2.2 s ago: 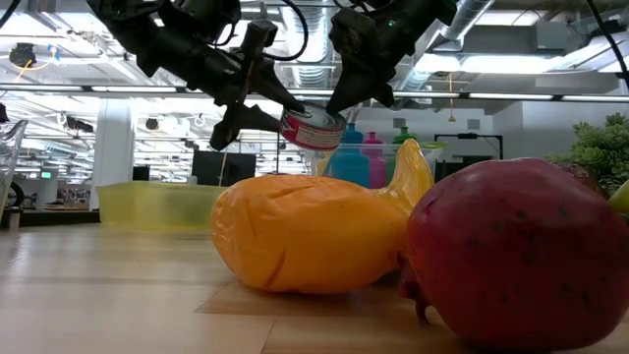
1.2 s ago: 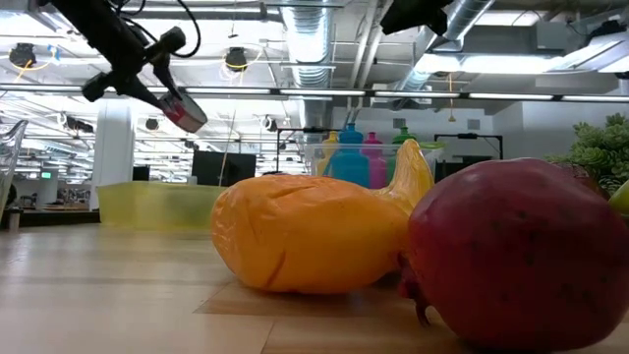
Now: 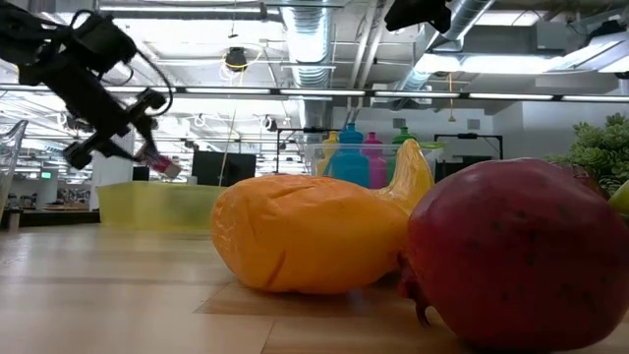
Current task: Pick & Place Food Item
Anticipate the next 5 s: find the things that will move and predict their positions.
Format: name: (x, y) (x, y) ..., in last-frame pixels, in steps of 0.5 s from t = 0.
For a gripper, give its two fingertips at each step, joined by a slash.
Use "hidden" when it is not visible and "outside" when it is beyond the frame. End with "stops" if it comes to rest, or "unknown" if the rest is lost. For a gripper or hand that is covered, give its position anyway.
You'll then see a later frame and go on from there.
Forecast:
red-labelled tin can: (160, 162) (153, 180) (149, 193) stops
robot's left gripper: (143, 161)/(154, 152) (129, 186)/(141, 177) (133, 187)/(147, 173) (137, 180)/(157, 159) (149, 162)/(167, 142) (183, 140)/(184, 139) (164, 156)/(164, 156) (156, 170)/(156, 170) (144, 172)/(144, 172) (173, 158)/(173, 158) (155, 178)/(155, 178)
robot's right gripper: (385, 23)/(387, 29) (385, 25)/(387, 30) (386, 25)/(387, 30) (386, 25)/(387, 30) (386, 25)/(387, 30) (386, 25)/(387, 30) (387, 28)/(388, 33) (386, 42)/(388, 47) stops

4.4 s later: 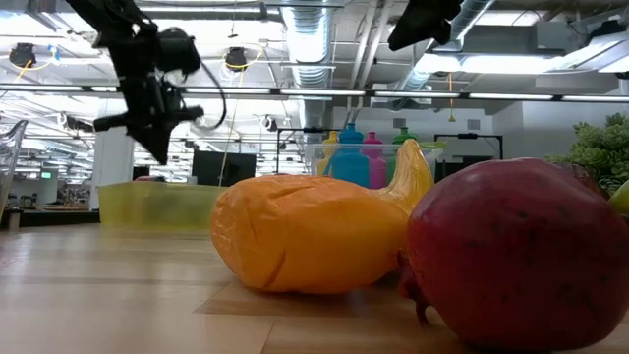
yellow plastic food item: (395, 209) (395, 209) (395, 209) (395, 209) (395, 209) (395, 209) (395, 209) (395, 209) (398, 209) (412, 209) (421, 208)
robot's left gripper: (164, 165)/(164, 165) (161, 177)/(161, 177) (141, 176)/(141, 176) (149, 183)/(149, 183) (234, 81)/(234, 81) (314, 75)/(315, 53) (381, 129)/(380, 104) (433, 175)/(429, 154) (405, 213)/(401, 203) (400, 209)/(400, 209) (355, 191)/(355, 191)
robot's right gripper: (389, 44)/(390, 49) (389, 44)/(390, 49) (389, 45)/(390, 49) (390, 45)/(391, 50) (401, 52)/(402, 56) (406, 27)/(407, 37) (409, 19)/(409, 34) stops

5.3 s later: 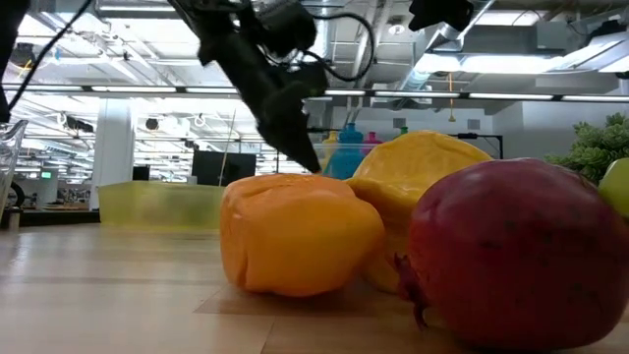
red-labelled tin can: hidden hidden hidden hidden hidden hidden hidden (266, 134) (229, 129) (199, 125) (194, 127)
robot's left gripper: (318, 173)/(318, 173) (282, 136)/(284, 132) (277, 187)/(280, 176) (295, 213)/(303, 204) (309, 233)/(320, 228) (312, 222)/(323, 214) (284, 198)/(291, 189) (253, 163)/(261, 157) (219, 159)/(226, 156) (176, 143)/(184, 146) (183, 146)/(198, 148)
robot's right gripper: (410, 16)/(410, 30) (412, 55)/(413, 68) (401, 143)/(391, 150) (394, 216)/(385, 214) (361, 245)/(354, 241) (351, 232)/(343, 230) (320, 188)/(315, 190) (280, 133)/(281, 139) (240, 126)/(246, 131) (195, 124)/(204, 126) (199, 123)/(210, 124)

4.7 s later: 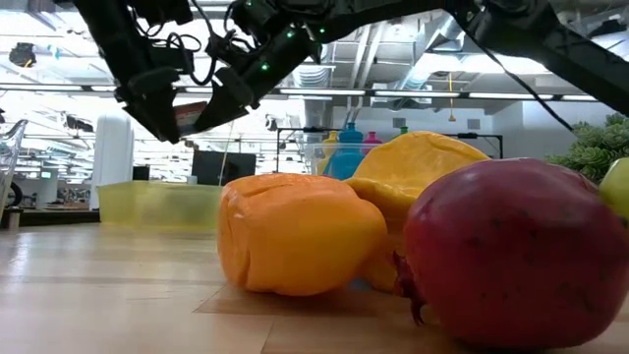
red-labelled tin can: (191, 119) (196, 132) (200, 145) (203, 155) (202, 163) (203, 167) (204, 168) (199, 169) stops
robot's left gripper: (172, 139)/(183, 141) (185, 152)/(202, 153) (180, 172)/(197, 174) (176, 171)/(194, 173) (176, 170)/(193, 172) (194, 158)/(200, 163) (197, 154)/(203, 159) (196, 141)/(200, 147) (196, 138)/(207, 141) (195, 137)/(209, 142) (196, 157)/(209, 160)
robot's right gripper: (190, 120)/(201, 122) (203, 122)/(216, 125) (200, 139)/(214, 144) (205, 152)/(220, 155) (211, 156)/(225, 159) (213, 151)/(225, 153) (216, 152)/(227, 154) (215, 151)/(225, 152) (215, 155)/(224, 156) (216, 161)/(222, 164) (267, 96)/(261, 107)

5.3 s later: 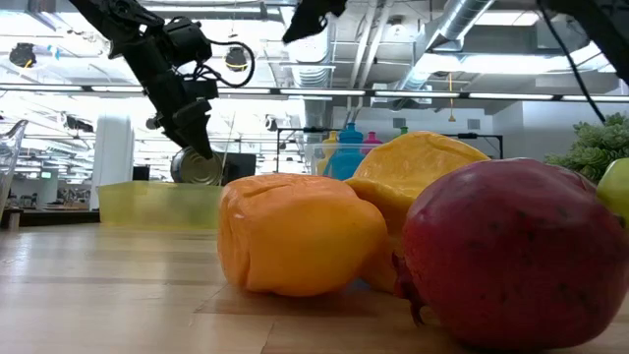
red-labelled tin can: (198, 168) (198, 168) (178, 172) (158, 177) (143, 181) (152, 183) (155, 186) (160, 193) (165, 200) stops
robot's left gripper: (199, 157)/(210, 158) (201, 152)/(208, 153) (174, 114)/(178, 125) (162, 146)/(165, 159) (161, 167)/(165, 182) (166, 168)/(171, 182) (169, 168)/(174, 184) (171, 173)/(178, 190) (198, 128)/(213, 128) (242, 52)/(243, 26) (282, 73)/(278, 42)
robot's right gripper: (292, 28)/(285, 44) outside outside outside outside outside outside outside outside outside outside/(489, 39)

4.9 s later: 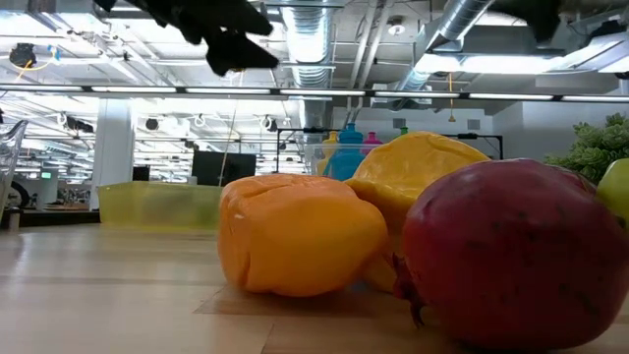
small round red fruit: hidden hidden hidden hidden (471, 77) (438, 54) (397, 25) (364, 2) stops
robot's left gripper: (279, 62)/(274, 32) (279, 73)/(281, 41) (276, 68)/(279, 37) (270, 76)/(273, 47) (274, 71)/(278, 39) (302, 8)/outside (304, 2)/outside (326, 12)/outside (347, 7)/outside (348, 6)/outside outside
robot's right gripper: outside/(486, 6) (528, 100)/(505, 117) (574, 181)/(515, 192) (567, 212)/(516, 213) (503, 113)/(481, 134) outside/(400, 4) outside outside/(356, 3) outside/(356, 0) outside/(356, 6) outside/(355, 11)

